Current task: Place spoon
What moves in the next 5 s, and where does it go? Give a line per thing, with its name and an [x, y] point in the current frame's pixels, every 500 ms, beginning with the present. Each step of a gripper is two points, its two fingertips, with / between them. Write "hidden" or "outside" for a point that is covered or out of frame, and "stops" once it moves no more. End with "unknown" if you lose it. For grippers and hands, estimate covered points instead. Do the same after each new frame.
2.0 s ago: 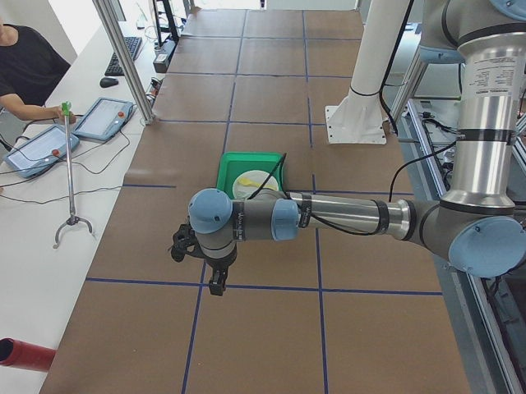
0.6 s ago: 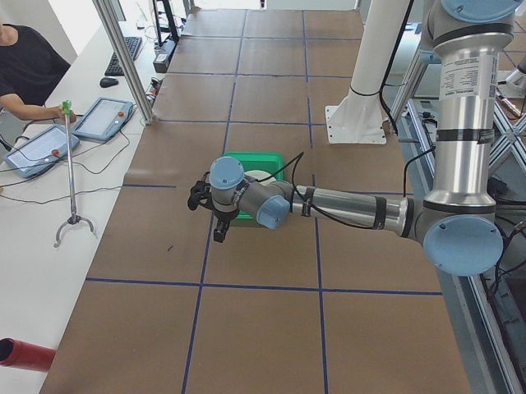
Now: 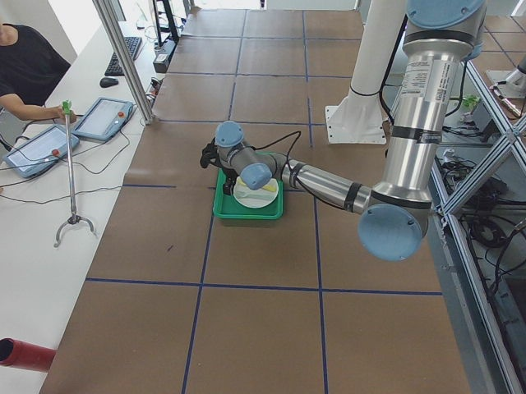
yellow plastic spoon: [255, 184] [255, 184] [255, 184] [255, 184] [255, 184] [255, 184] [254, 175] [253, 167] [252, 159] [252, 162] [252, 164]
black robot gripper: [227, 195]/[230, 191] [237, 190]/[240, 187] [247, 186]/[249, 182] [248, 188]/[251, 184] [249, 189]/[252, 185] [251, 189]/[253, 184] [251, 179]/[253, 176] [252, 169]/[253, 167] [252, 161]/[252, 159] [252, 164]/[252, 161] [252, 166]/[252, 163]

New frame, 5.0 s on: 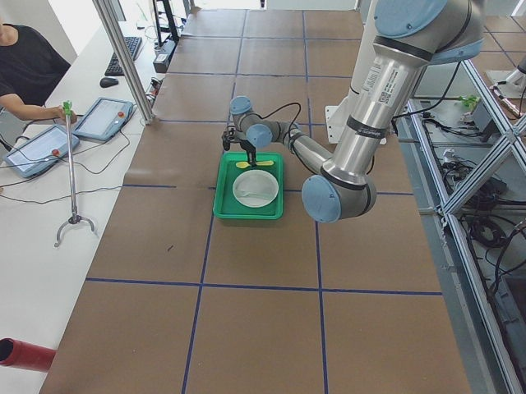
black robot gripper: [252, 166]/[252, 163] [240, 162]/[240, 159] [227, 158]/[227, 155] [210, 209]/[210, 205] [196, 256]/[198, 251] [202, 274]/[203, 269] [208, 293]/[209, 287] [212, 299]/[213, 293] [212, 296]/[214, 289] stops

